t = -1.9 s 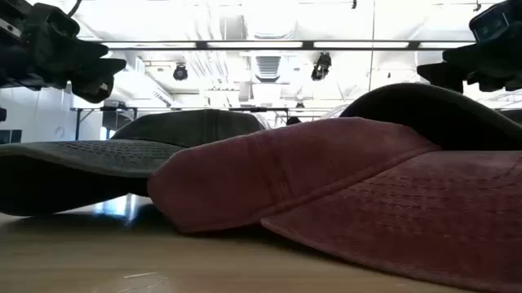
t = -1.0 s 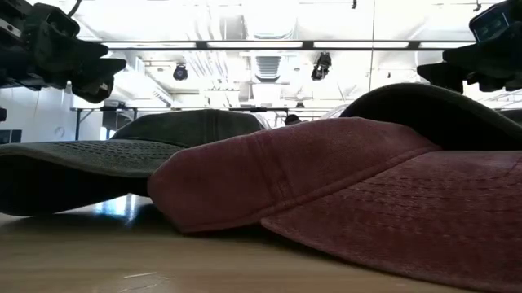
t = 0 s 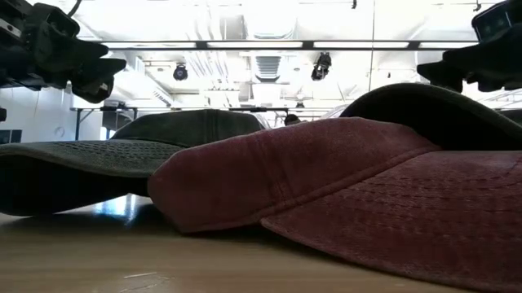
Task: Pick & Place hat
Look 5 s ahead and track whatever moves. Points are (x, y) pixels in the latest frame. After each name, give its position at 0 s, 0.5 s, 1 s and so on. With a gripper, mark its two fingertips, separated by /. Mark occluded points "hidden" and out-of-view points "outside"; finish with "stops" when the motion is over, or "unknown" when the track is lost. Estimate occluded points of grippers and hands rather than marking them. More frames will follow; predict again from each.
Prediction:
olive green cap: (135, 160) (135, 160) (135, 160) (135, 160) (135, 160) (135, 160) (135, 160) (135, 160) (135, 162) (132, 165) (126, 169)
robot's left gripper: (118, 65)/(103, 55) (118, 65)/(103, 55) (118, 65)/(103, 55) (118, 65)/(103, 55) (118, 59)/(104, 42) (130, 45)/(124, 24) (127, 23)/(118, 4) (104, 62)/(100, 44) (92, 125)/(89, 110) (109, 134)/(102, 119) (109, 175)/(101, 161)
robot's right gripper: (443, 58)/(419, 69) (441, 13)/(420, 42) outside/(414, 24) outside outside/(392, 29) (418, 49)/(440, 85) (330, 31)/(356, 74) (219, 98)/(252, 135) (204, 123)/(239, 159) (221, 144)/(258, 177) (189, 144)/(222, 179)

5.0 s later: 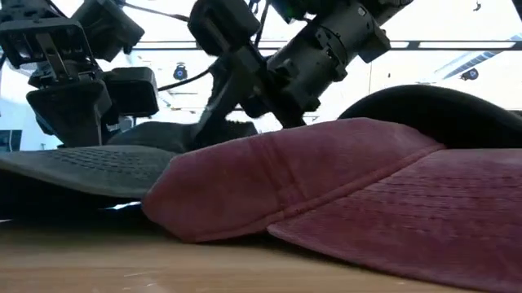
olive green cap: (126, 169) (146, 148) (172, 129) (202, 79) (264, 59) (332, 83) (355, 109) (359, 134) (359, 140) (360, 146) (360, 149)
dark grey cap: (445, 137) (434, 139) (426, 142) (432, 142) (436, 142) (436, 142) (436, 142) (436, 142) (436, 142) (436, 142) (442, 142)
maroon cap: (347, 199) (338, 195) (333, 192) (341, 191) (345, 190) (345, 190) (345, 190) (345, 190) (345, 190) (345, 190) (350, 190)
robot's left gripper: (109, 175)/(101, 161) (123, 144)/(115, 129) (147, 122)/(140, 107) outside outside outside outside outside (206, 42)/(207, 28) (253, 63)/(248, 59) (345, 117)/(343, 123)
robot's right gripper: (189, 144)/(222, 179) (182, 42)/(206, 89) (186, 79)/(201, 104) (196, 29)/(196, 29) (241, 22)/(241, 22) (340, 70)/(340, 70) (349, 125)/(349, 125) (342, 99)/(353, 110) (407, 68)/(423, 87) (457, 114)/(487, 134) (463, 123)/(487, 143)

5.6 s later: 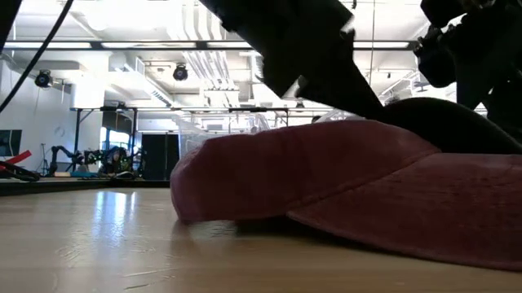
dark grey cap: (450, 142) (414, 103) (378, 64) (348, 42) (343, 86) (346, 109) (348, 123) stops
maroon cap: (356, 190) (354, 191) (353, 191) (352, 191) (352, 191) (352, 191) (352, 191) (352, 191) (352, 191) (339, 189) (316, 186)
robot's left gripper: (371, 103)/(376, 109) (388, 90)/(392, 95) (337, 31)/(337, 31) outside (312, 60)/(312, 59) (313, 80)/(313, 80) (329, 100)/(333, 97) (298, 82)/(310, 74) (280, 25)/(284, 11) (247, 138)/(246, 135) (205, 200)/(200, 196)
robot's right gripper: (465, 113)/(487, 143) (459, 92)/(477, 130) outside/(429, 18) outside outside/(423, 7) (414, 22)/(427, 37) (415, 32)/(429, 47) (422, 38)/(435, 53) (473, 24)/(482, 63) outside (448, 119)/(490, 178)

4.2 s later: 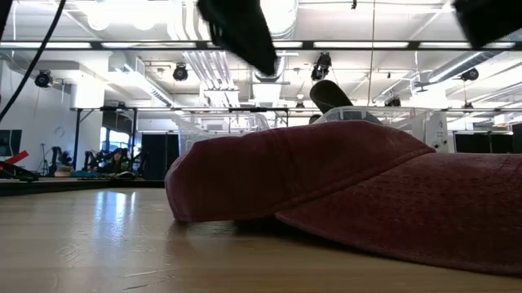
maroon cap: (352, 191) (329, 188) (304, 151) (273, 63) (244, 56) (227, 134) (227, 159) stops
robot's left gripper: (272, 67)/(273, 56) (228, 175)/(225, 172) (213, 188)/(208, 181) outside outside outside outside (137, 15)/outside (131, 76)/(122, 62) (132, 94)/(124, 82) (137, 73)/(132, 66)
robot's right gripper: outside outside (378, 105)/(403, 147) (313, 12)/(314, 14) (273, 15)/(273, 15) (235, 81)/(240, 85) (226, 4)/(234, 22) outside outside/(342, 15) (355, 53)/(360, 63) (380, 102)/(383, 105)

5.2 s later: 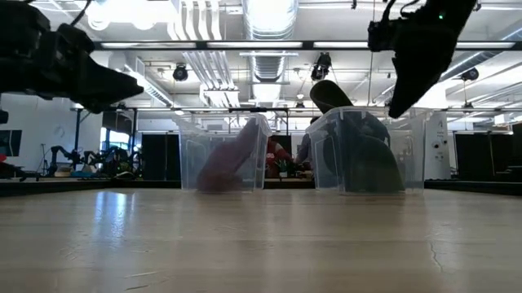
robot's right gripper: (390, 116)/(391, 117) (396, 124)/(397, 125) (393, 118)/(394, 120) outside outside (423, 31)/(408, 43) (426, 45)/(411, 56) (424, 51)/(409, 62) stops

